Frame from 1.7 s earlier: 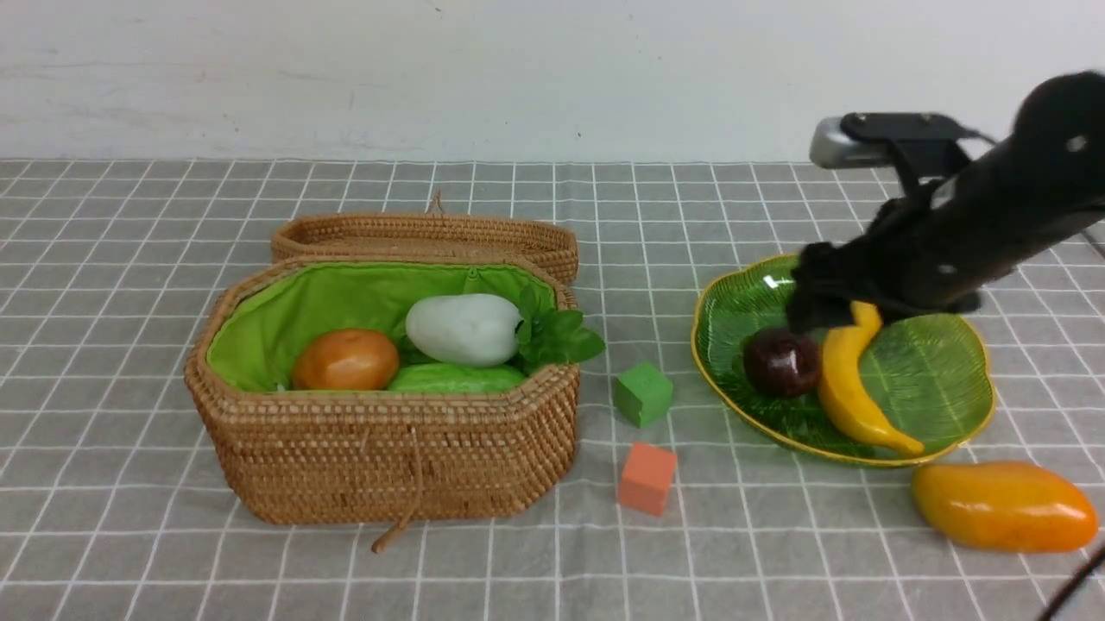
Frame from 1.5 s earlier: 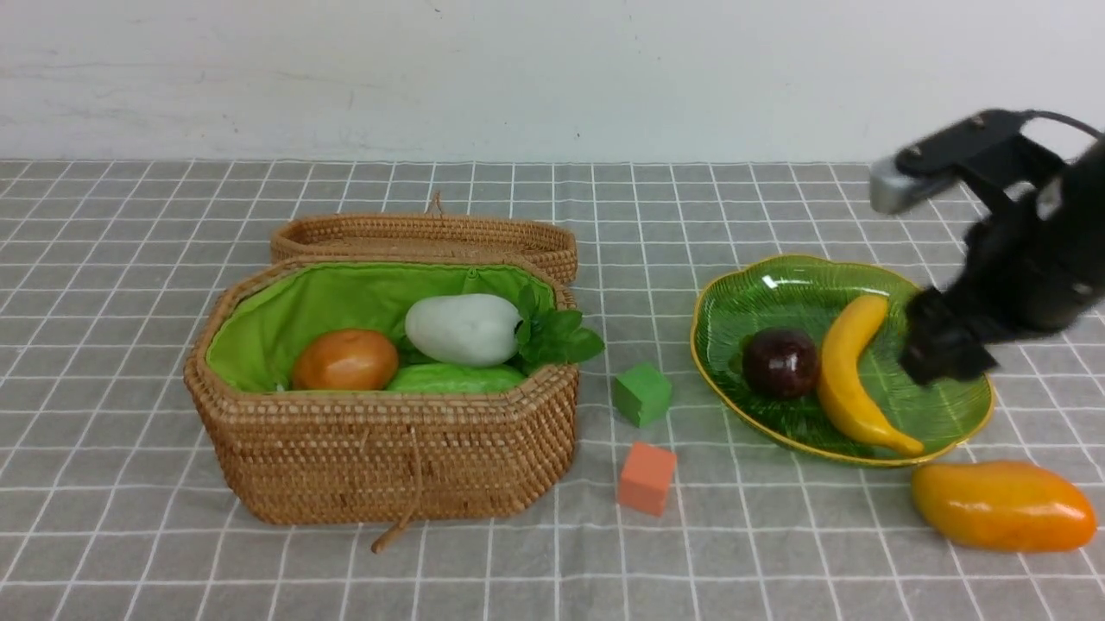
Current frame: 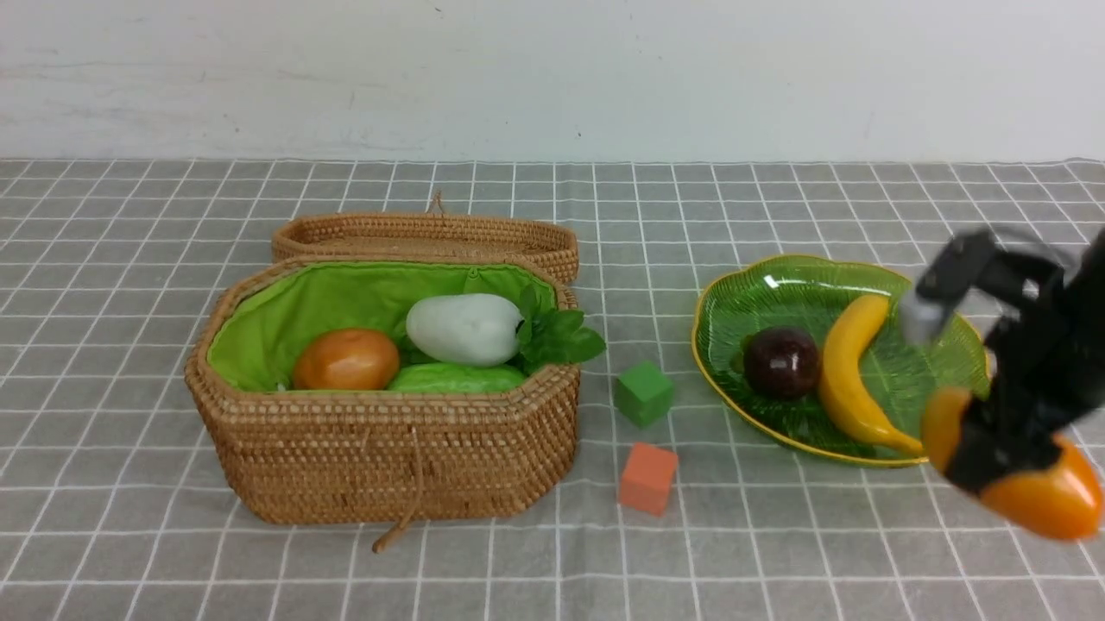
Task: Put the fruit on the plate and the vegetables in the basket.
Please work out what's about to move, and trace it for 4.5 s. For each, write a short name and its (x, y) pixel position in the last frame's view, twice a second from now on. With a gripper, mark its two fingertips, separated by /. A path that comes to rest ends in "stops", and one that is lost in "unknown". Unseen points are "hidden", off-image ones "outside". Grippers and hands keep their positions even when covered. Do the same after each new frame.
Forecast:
orange mango: (1015, 467) (979, 430) (943, 393) (906, 355) stops
robot's right gripper: (959, 476)/(986, 423) (880, 291)/(945, 288) (869, 296)/(950, 303) (984, 316)/(1013, 317) (1087, 509)/(1087, 509) outside outside outside stops

